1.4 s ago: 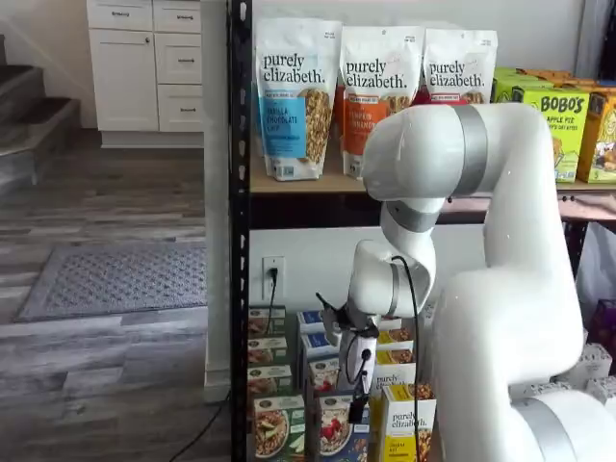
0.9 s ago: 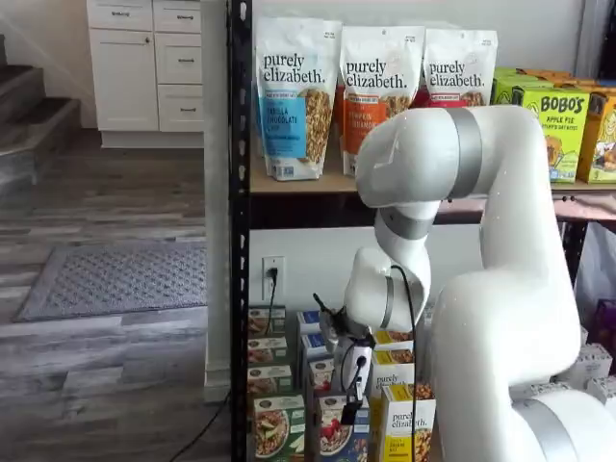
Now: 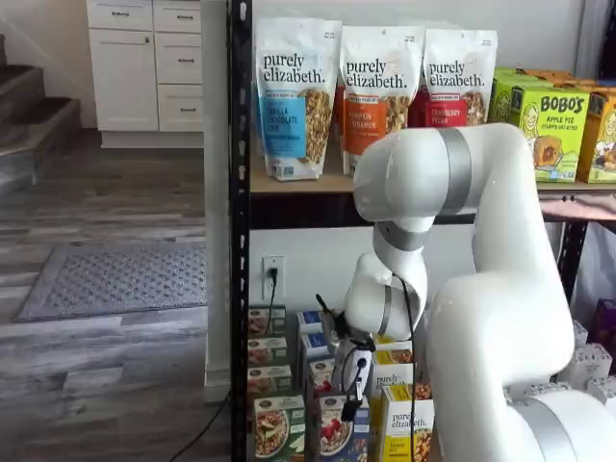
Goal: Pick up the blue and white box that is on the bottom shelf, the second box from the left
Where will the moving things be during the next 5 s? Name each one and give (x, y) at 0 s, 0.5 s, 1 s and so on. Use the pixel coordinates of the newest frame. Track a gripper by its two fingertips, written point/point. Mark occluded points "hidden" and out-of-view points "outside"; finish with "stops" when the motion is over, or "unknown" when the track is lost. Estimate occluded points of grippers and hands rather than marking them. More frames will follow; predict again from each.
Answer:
robot gripper: (346, 421)/(354, 402) (349, 422)/(356, 403) (350, 424)/(357, 405) (349, 429)/(356, 409) (349, 432)/(355, 413) (348, 436)/(355, 416) (347, 437)/(354, 419) (346, 436)/(352, 421) (345, 435)/(351, 424) (346, 438)/(352, 427) (349, 441)/(354, 430)

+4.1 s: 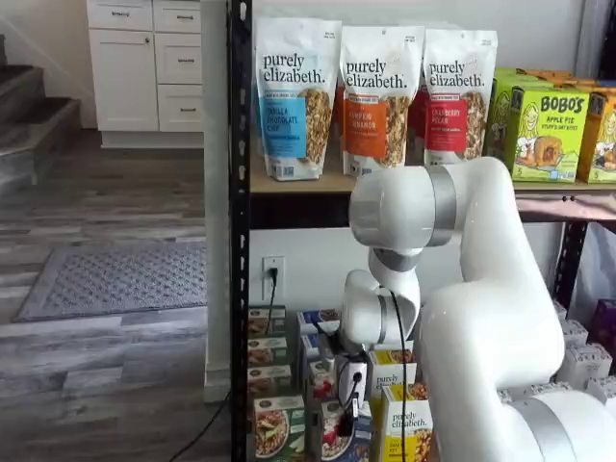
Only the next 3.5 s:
blue and white Flax Plus box: (344, 448) (346, 451) (349, 454) (351, 457) (355, 457) (358, 440) (361, 414) (370, 378)
robot gripper: (345, 435)/(350, 424) (347, 439)/(353, 428) (349, 442)/(355, 431) (351, 446)/(357, 434) (355, 439)/(361, 428) (360, 419)/(365, 407) (364, 389)/(370, 377) (373, 356)/(378, 345)

